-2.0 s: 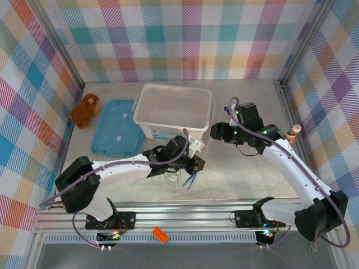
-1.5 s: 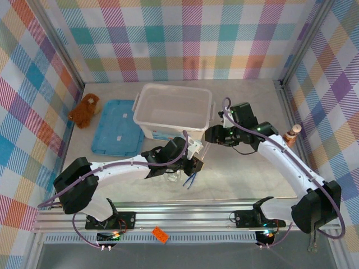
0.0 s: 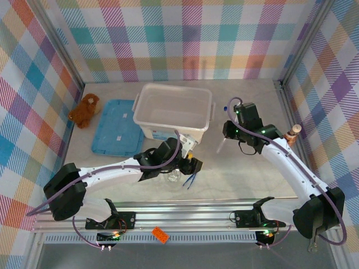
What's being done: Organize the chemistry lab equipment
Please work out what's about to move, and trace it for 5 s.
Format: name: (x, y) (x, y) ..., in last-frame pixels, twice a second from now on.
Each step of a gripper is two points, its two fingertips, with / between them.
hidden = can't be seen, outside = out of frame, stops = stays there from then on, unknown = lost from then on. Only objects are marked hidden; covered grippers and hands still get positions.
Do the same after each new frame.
blue-capped test tube: (224, 141) hidden hidden hidden hidden hidden hidden hidden (246, 114) stops
robot's left gripper: (192, 156)/(202, 163) (183, 153)/(193, 160) (175, 154)/(186, 160) (169, 155)/(180, 161) (168, 155)/(180, 161) (168, 155)/(179, 161) (166, 155)/(178, 161) (164, 156)/(176, 162) (162, 161)/(172, 166) (167, 166)/(177, 171) (164, 161)/(174, 166)
robot's right gripper: (226, 128)/(230, 129) (244, 112)/(248, 113) (249, 107)/(253, 109) (249, 103)/(253, 104) (249, 104)/(253, 105) (247, 103)/(254, 105) (251, 95)/(261, 99) (224, 120)/(235, 122) (208, 145)/(219, 142) (207, 151)/(217, 148) (207, 151)/(217, 148)

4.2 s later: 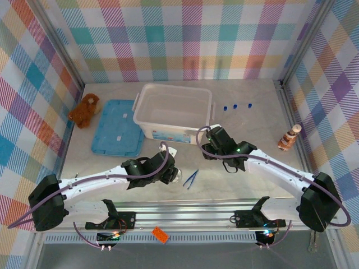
large glass flask: (175, 175) (177, 176) (178, 176) (178, 176) (178, 176) (177, 176) (180, 169) (183, 161) (185, 129) (188, 111) (191, 108)
robot's left gripper: (164, 165)/(174, 170) (166, 165)/(176, 170) (166, 165)/(177, 170) (168, 170)/(179, 176) (171, 169)/(179, 174) (173, 170)/(178, 173) (173, 168)/(177, 170) (179, 157)/(182, 159) (179, 124)/(183, 126) (184, 99)/(187, 100) (190, 101)/(193, 102)
robot's right gripper: (206, 149)/(217, 146) (207, 151)/(217, 148) (207, 151)/(218, 148) (207, 151)/(218, 148) (207, 151)/(218, 148) (208, 151)/(218, 148) (208, 151)/(219, 147) (210, 149)/(221, 146) (211, 148)/(222, 146) (213, 147)/(224, 144) (216, 147)/(227, 144)

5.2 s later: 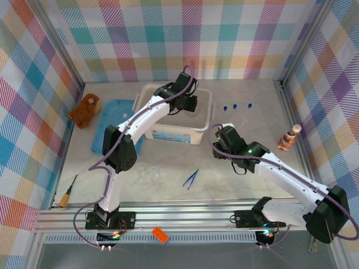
large glass flask: (191, 110) (192, 113) (193, 115) (195, 117) (196, 119) stops
robot's left gripper: (189, 102)/(192, 103) (191, 106)/(194, 107) (192, 109)/(195, 109) (195, 112)/(198, 113) (195, 114)/(201, 116) (194, 111)/(201, 114) (181, 108)/(188, 110) (163, 137)/(172, 141) (147, 158)/(158, 161) (145, 167)/(157, 170) (149, 168)/(160, 170)
robot's right gripper: (217, 147)/(228, 145) (214, 148)/(225, 145) (212, 147)/(223, 145) (212, 148)/(223, 145) (212, 148)/(223, 145) (211, 147)/(224, 145) (207, 147)/(221, 143) (201, 148)/(214, 144) (198, 150)/(210, 145) (197, 154)/(209, 148) (197, 155)/(209, 149)

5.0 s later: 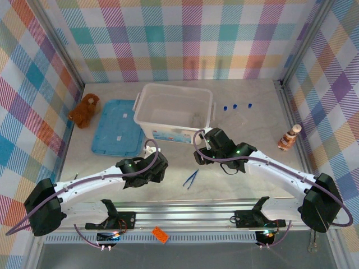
robot's left gripper: (149, 168)/(160, 170) (151, 169)/(159, 171) (152, 169)/(158, 171) (157, 154)/(163, 155) (167, 116)/(173, 118) (174, 105)/(180, 106) (180, 112)/(185, 113) (181, 110)/(186, 111) (181, 113)/(187, 114) (182, 115)/(187, 116) (180, 115)/(188, 117)

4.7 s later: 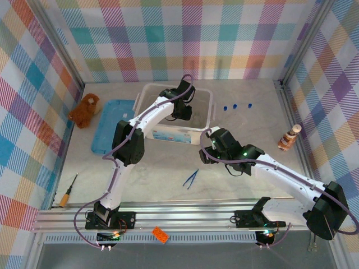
robot's left gripper: (181, 115)/(186, 116) (179, 115)/(189, 117) (176, 109)/(187, 111) (158, 112)/(170, 115) (133, 142)/(147, 144) (130, 164)/(146, 165) (134, 166)/(150, 167) (135, 166)/(148, 167) (136, 166)/(146, 166) (136, 161)/(145, 162) (136, 130)/(146, 131)
robot's right gripper: (203, 152)/(216, 148) (203, 152)/(216, 147) (203, 152)/(216, 147) (202, 152)/(215, 147) (199, 152)/(212, 147) (198, 153)/(211, 148) (198, 154)/(210, 148) stops

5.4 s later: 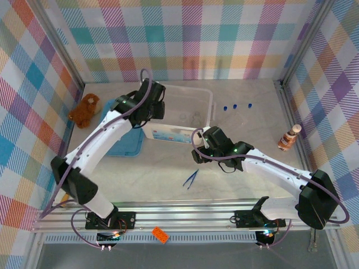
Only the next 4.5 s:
robot's left gripper: (148, 108)/(158, 108) (154, 109)/(163, 109) (157, 110)/(165, 110) (156, 113)/(163, 113) (156, 114)/(164, 114) (156, 113)/(166, 113) (152, 111)/(166, 111) (148, 106)/(164, 106) (138, 116)/(154, 117) (135, 125)/(152, 125)
robot's right gripper: (195, 153)/(207, 148) (196, 154)/(208, 149) (196, 154)/(208, 149) (196, 154)/(208, 149) (196, 154)/(209, 149) (196, 154)/(209, 149) (197, 154)/(210, 149) (190, 161)/(203, 157) (186, 176)/(200, 175) (182, 176)/(195, 176)

